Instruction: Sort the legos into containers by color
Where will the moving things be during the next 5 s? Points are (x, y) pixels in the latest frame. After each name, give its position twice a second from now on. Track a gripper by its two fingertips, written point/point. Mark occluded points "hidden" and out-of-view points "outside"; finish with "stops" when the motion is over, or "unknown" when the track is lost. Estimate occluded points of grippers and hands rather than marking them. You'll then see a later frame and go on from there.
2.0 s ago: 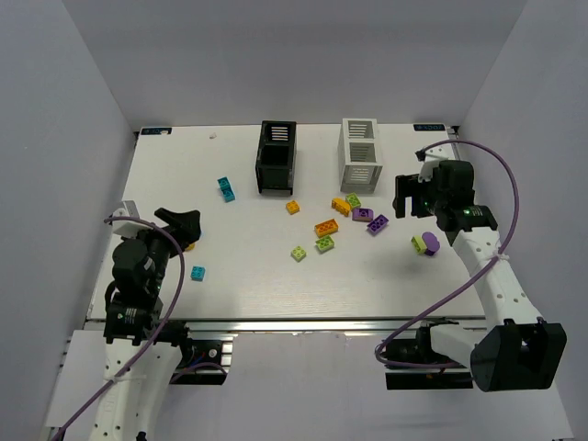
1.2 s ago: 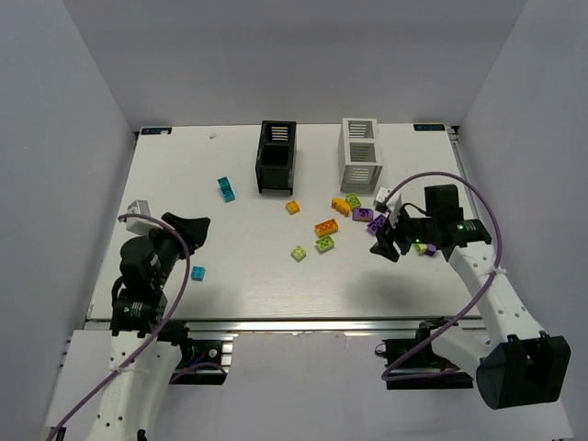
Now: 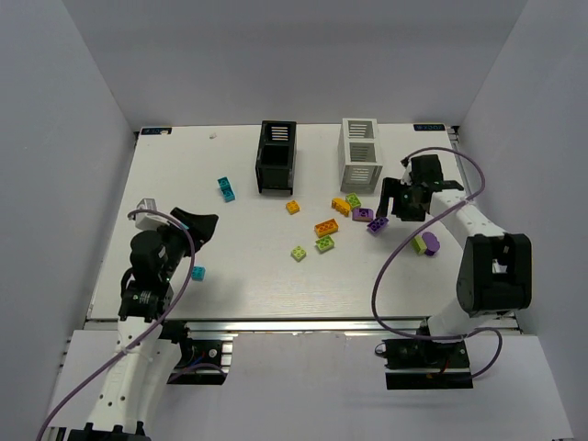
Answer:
dark purple studded brick: (378, 224) (378, 224) (377, 225) (377, 225) (377, 221) (373, 193) (365, 149) (358, 122) hidden hidden hidden
robot's left gripper: (200, 227)/(215, 216) (197, 230)/(211, 218) (195, 235)/(209, 222) (195, 236)/(208, 223) (195, 237)/(209, 224) (197, 240)/(211, 226) (199, 238)/(213, 225) stops
robot's right gripper: (377, 215)/(401, 219) (376, 207)/(398, 216) (378, 214)/(397, 222) (372, 217)/(389, 225) (373, 224)/(383, 229) (369, 213)/(379, 211) (360, 164)/(368, 157) (352, 115)/(360, 108) (353, 113)/(362, 107) (351, 117)/(368, 107) (347, 129)/(364, 110)

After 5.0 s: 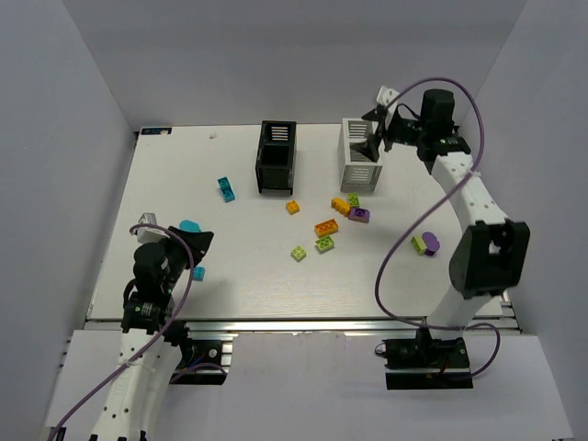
purple brick with brownish side: (359, 215) (359, 215) (359, 215) (359, 215) (359, 216) (358, 217) (361, 191) (364, 116) (366, 108) (362, 113) (356, 131)
robot's left gripper: (208, 236)/(211, 232) (207, 238)/(223, 226) (186, 238)/(198, 231) (192, 237)/(212, 226) (201, 249)/(219, 236) (204, 246)/(220, 232) (205, 244)/(221, 230) (215, 236)/(229, 224) stops
robot's right gripper: (350, 146)/(361, 119) (360, 222)/(361, 198) (362, 231)/(368, 207) (357, 230)/(369, 210) (359, 215)/(369, 195) (357, 223)/(365, 206) (359, 223)/(362, 215) (360, 195)/(365, 186) (360, 125)/(369, 120) (361, 116)/(369, 112) (358, 120)/(366, 116)

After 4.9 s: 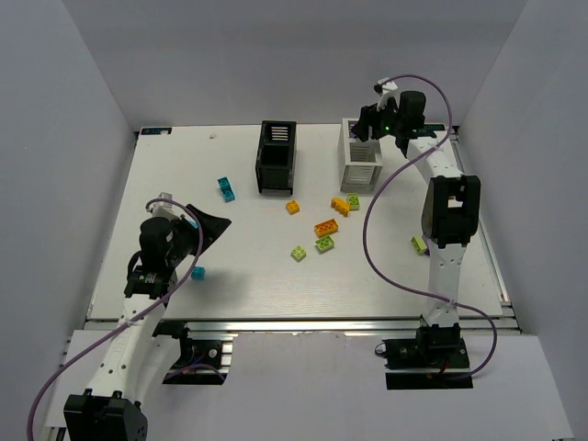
lime green smooth-sided brick: (419, 244) (419, 244) (419, 244) (419, 244) (419, 244) (419, 244) (419, 245) (406, 243) (360, 233) (333, 227) (332, 224)
robot's left gripper: (216, 232)/(229, 220) (220, 226)/(226, 222) (229, 232)/(239, 223) (229, 230)/(239, 222) (227, 231)/(237, 223) (227, 233)/(237, 225) (228, 230)/(238, 221) (240, 225)/(247, 216) (301, 228)/(311, 221) (320, 228)/(332, 222) (325, 228)/(334, 224)
robot's right gripper: (353, 129)/(368, 123) (376, 131)/(394, 119) (441, 234)/(449, 209) (440, 251)/(446, 227) (434, 251)/(436, 228) (431, 254)/(433, 234) (428, 257)/(430, 237) (426, 254)/(427, 238) (358, 240)/(358, 220) (335, 237)/(338, 218) (334, 235)/(338, 215)

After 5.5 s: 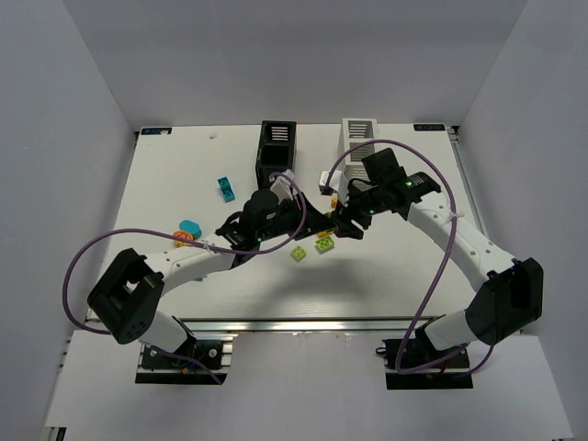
purple rounded brick: hidden hidden (351, 221) hidden hidden hidden hidden hidden (363, 135) stops
lime green smooth-sided brick: (331, 221) (330, 223) (306, 208) (282, 198) (276, 201) (273, 202) (276, 198) (275, 142) hidden hidden hidden
robot's left gripper: (328, 226)/(335, 223) (325, 227)/(332, 225) (301, 211)/(308, 209) (279, 204)/(287, 201) (273, 206)/(282, 203) (271, 208)/(280, 204) (272, 203)/(281, 200) (267, 142)/(277, 138) (271, 129)/(280, 126) (270, 122)/(280, 119) (265, 127)/(285, 121)
robot's right gripper: (336, 235)/(340, 215) (336, 237)/(340, 216) (350, 226)/(358, 208) (351, 138)/(370, 130) (356, 122)/(375, 117) (353, 124)/(372, 119) (351, 126)/(375, 119) (361, 135)/(362, 133) (355, 202)/(359, 189) (356, 210)/(358, 195) (356, 212)/(360, 195)

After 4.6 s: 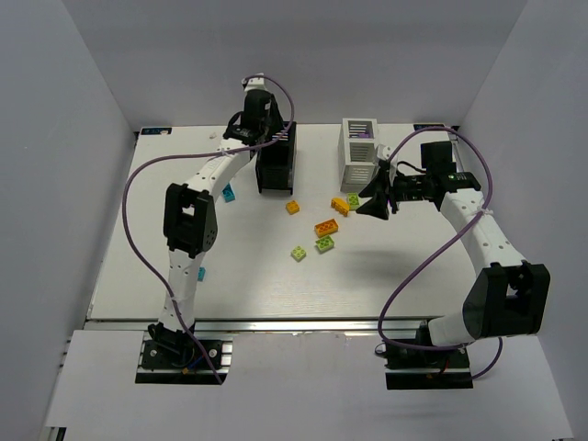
robot's left gripper: (270, 122)/(280, 119) (265, 127)/(285, 121) (257, 135)/(258, 135) (219, 226)/(235, 217) (215, 249)/(230, 237) (216, 250)/(231, 237) (216, 249)/(231, 237) (214, 239)/(230, 226) (216, 222)/(235, 210) (246, 161)/(247, 161) (269, 137)/(269, 137)
robot's right gripper: (356, 210)/(358, 195) (356, 212)/(360, 195) (358, 203)/(365, 194) (333, 226)/(352, 213) (322, 249)/(340, 235) (319, 254)/(338, 240) (317, 250)/(336, 237) (317, 249)/(336, 236) (321, 246)/(333, 238) (322, 248)/(332, 237) (327, 247)/(335, 235)

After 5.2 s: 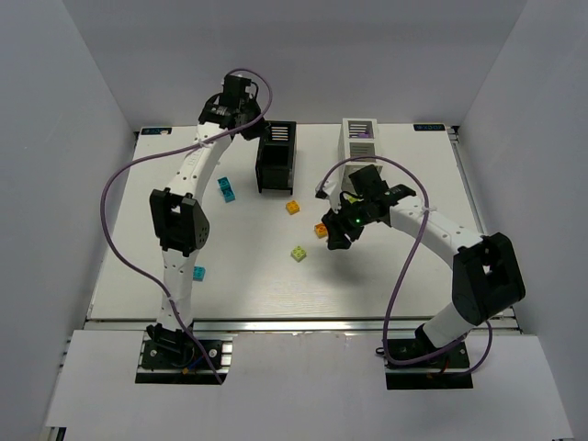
robot's left gripper: (268, 132)/(268, 132) (272, 134)/(272, 134) (268, 138)/(268, 138) (227, 179)/(244, 171) (217, 227)/(234, 217) (215, 231)/(230, 220) (214, 236)/(229, 224) (243, 239)/(250, 234) (260, 260)/(279, 245) (278, 258)/(297, 244) (288, 257)/(306, 245)
robot's right gripper: (328, 247)/(335, 235) (328, 246)/(334, 234) (322, 227)/(329, 214) (283, 144)/(293, 135) (274, 133)/(286, 127) (269, 131)/(282, 125) (266, 130)/(287, 120) (300, 122)/(301, 121) (341, 207)/(354, 189) (366, 222)/(380, 209) (369, 224)/(383, 212)

